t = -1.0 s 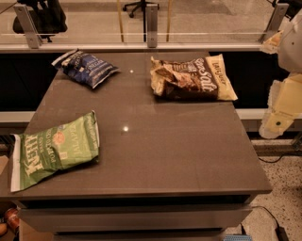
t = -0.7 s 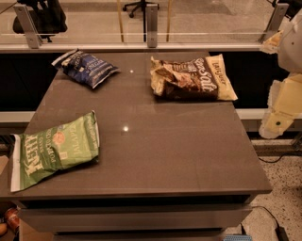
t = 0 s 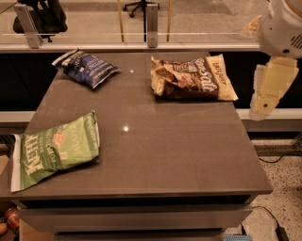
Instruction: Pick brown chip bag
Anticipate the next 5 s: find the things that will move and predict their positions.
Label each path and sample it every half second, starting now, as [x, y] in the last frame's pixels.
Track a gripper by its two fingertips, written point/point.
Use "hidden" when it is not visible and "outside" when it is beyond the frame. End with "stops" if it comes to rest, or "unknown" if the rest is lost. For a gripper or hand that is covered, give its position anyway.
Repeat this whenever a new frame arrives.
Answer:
robot gripper: [257, 118]/[243, 33] [242, 105]/[219, 25] [230, 95]/[200, 22] [222, 87]/[187, 22] [213, 84]/[177, 24] [208, 87]/[174, 30] [203, 91]/[171, 36] [198, 94]/[168, 42] [195, 99]/[167, 51] [191, 101]/[168, 58] [184, 97]/[172, 64]

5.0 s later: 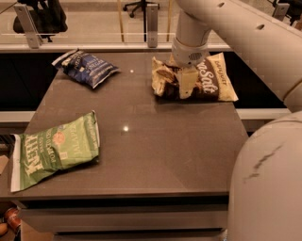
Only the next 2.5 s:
brown chip bag: [193, 79] [196, 79] [196, 76] [195, 74] [192, 66] [188, 56]
robot gripper: [184, 97]/[172, 64] [185, 93]/[177, 71] [184, 84]/[178, 70] [183, 79]/[178, 65] [181, 69]/[176, 56] [179, 59]/[174, 46]

